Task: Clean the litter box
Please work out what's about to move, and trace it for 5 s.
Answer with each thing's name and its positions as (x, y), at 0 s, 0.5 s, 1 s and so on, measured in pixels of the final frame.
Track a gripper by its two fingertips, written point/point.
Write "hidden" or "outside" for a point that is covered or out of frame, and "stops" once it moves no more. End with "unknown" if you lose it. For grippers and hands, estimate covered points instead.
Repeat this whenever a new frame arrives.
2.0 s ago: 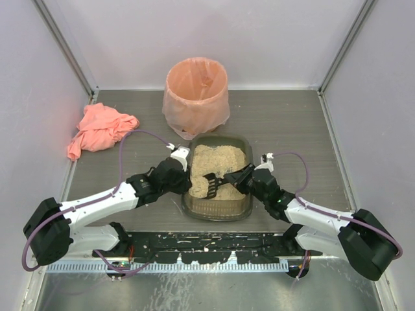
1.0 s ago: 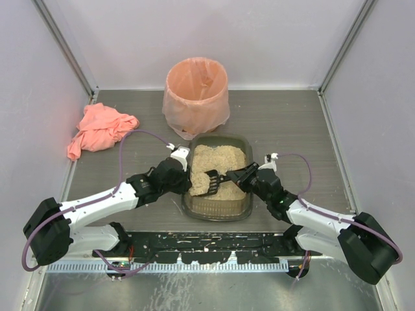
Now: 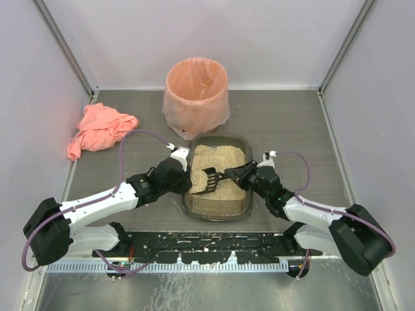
black slotted litter scoop: (215, 179) (212, 177) (213, 179) (217, 179) (220, 175) (222, 174) (222, 168) (227, 168) (221, 174) (215, 179) (213, 181)
robot's right gripper: (226, 171)/(228, 173) (221, 167)/(223, 169) (225, 171)/(227, 173) (230, 170)/(232, 172) (232, 167)/(234, 169) (235, 169)/(237, 171) (229, 155)/(232, 156) (232, 157)/(236, 156) (224, 161)/(227, 161) (220, 169)/(223, 170) (222, 171)/(224, 173)

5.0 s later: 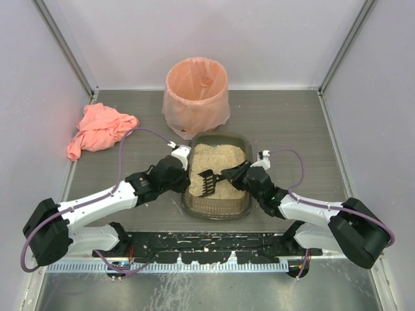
black slotted litter scoop: (213, 181) (217, 182) (216, 181) (215, 177) (214, 179) (216, 181) (218, 180) (217, 178) (219, 176) (221, 175) (226, 171)
robot's right gripper: (222, 172)/(224, 174) (228, 174)/(230, 176) (228, 169)/(230, 171) (223, 166)/(226, 167) (224, 170)/(226, 172) (227, 171)/(229, 173) (230, 171)/(232, 173) (228, 169)/(229, 171) (231, 168)/(233, 170) (235, 167)/(236, 169) (241, 164)/(243, 166)

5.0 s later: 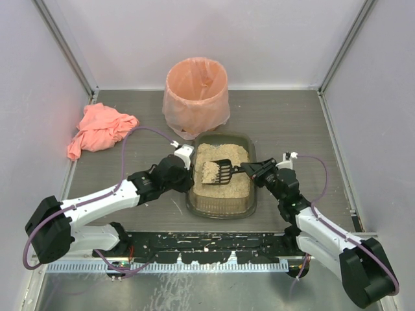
black slotted litter scoop: (226, 171) (232, 166) (237, 161) (236, 163) (237, 162) (235, 161) (233, 147) (232, 128) (227, 80) (209, 67) (204, 68)
small beige clump: hidden hidden hidden (222, 167) (224, 167) (222, 165) (219, 152) (217, 133) (214, 87) hidden hidden
robot's left gripper: (189, 180)/(193, 182) (185, 174)/(194, 177) (172, 167)/(183, 170) (168, 166)/(180, 170) (165, 165)/(179, 169) (163, 166)/(178, 170) (161, 168)/(176, 172) (161, 172)/(176, 176) (160, 174)/(174, 177) (157, 176)/(170, 179) (153, 176)/(169, 179)
robot's right gripper: (242, 164)/(243, 166) (250, 160)/(250, 162) (256, 155)/(256, 158) (254, 157)/(254, 160) (255, 156)/(255, 158) (254, 154)/(254, 156) (251, 154)/(251, 156) (252, 123)/(252, 126) (248, 68)/(250, 70) (215, 59)/(219, 58) (203, 57)/(206, 55)

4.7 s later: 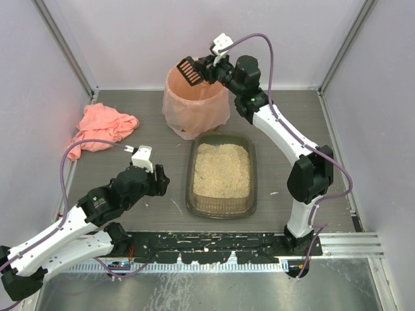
black slotted litter scoop: (196, 71) (212, 66) (229, 107) (233, 147) (223, 154) (218, 153) (214, 160) (213, 165) (213, 170) (216, 173) (216, 173)
robot's left gripper: (154, 176)/(168, 179) (154, 175)/(171, 178) (174, 173)/(187, 177) (188, 168)/(197, 171) stops
robot's right gripper: (197, 61)/(201, 59) (214, 59)/(218, 57) (249, 91)/(253, 91) (239, 134)/(243, 134) (226, 135)/(230, 135) (219, 139)/(222, 139) (218, 149)/(221, 150) (220, 158)/(223, 159) (224, 164)/(226, 165) (227, 168)/(228, 170) (228, 167)/(229, 169)

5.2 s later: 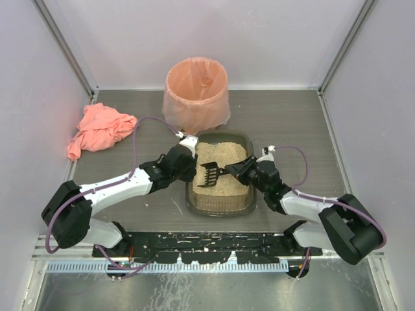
black slotted litter scoop: (215, 173) (223, 159) (231, 154) (216, 158) (211, 162) (209, 163) (213, 167) (222, 169) (229, 164) (237, 160) (240, 161)
robot's left gripper: (190, 170)/(195, 172) (190, 170)/(195, 172) (190, 170)/(195, 172) (190, 170)/(195, 172) (190, 170)/(195, 172) (190, 170)/(195, 172) (190, 170)/(195, 172) (192, 170)/(196, 172) (188, 161)/(200, 165) (163, 150)/(180, 155) (142, 150)/(163, 156)
robot's right gripper: (226, 167)/(228, 168) (234, 148)/(238, 148) (231, 146)/(235, 145) (218, 149)/(222, 148) (212, 151)/(216, 151) (212, 153)/(216, 153) (221, 160)/(224, 161) (234, 165)/(237, 167) (239, 161)/(241, 162) (255, 156)/(257, 158) (256, 157)/(256, 159)

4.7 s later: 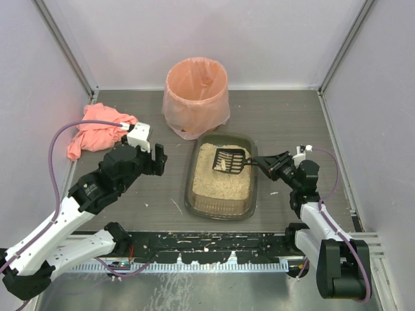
black slotted litter scoop: (239, 161) (240, 161) (240, 161) (240, 159) (244, 148) (240, 106) (224, 63) (207, 68) (213, 67) (226, 115) hidden
small beige clump: (222, 165) (228, 162) (229, 161) (228, 160) (231, 147) (225, 106) (211, 66) hidden hidden hidden hidden
robot's left gripper: (146, 150)/(166, 155) (140, 151)/(161, 157) (139, 151)/(161, 157) (139, 152)/(161, 158) (139, 152)/(161, 159) (138, 153)/(160, 159) (139, 154)/(160, 159) (139, 154)/(161, 160) (140, 155)/(161, 159) (161, 162)/(179, 165) (162, 162)/(180, 165)
robot's right gripper: (255, 157)/(256, 160) (256, 159)/(257, 161) (257, 159)/(258, 161) (258, 158)/(259, 160) (261, 146)/(261, 148) (257, 103)/(258, 105) (237, 55)/(239, 57) (204, 64)/(208, 62) (215, 61)/(219, 58) (242, 102)/(246, 101) (232, 139)/(237, 137)

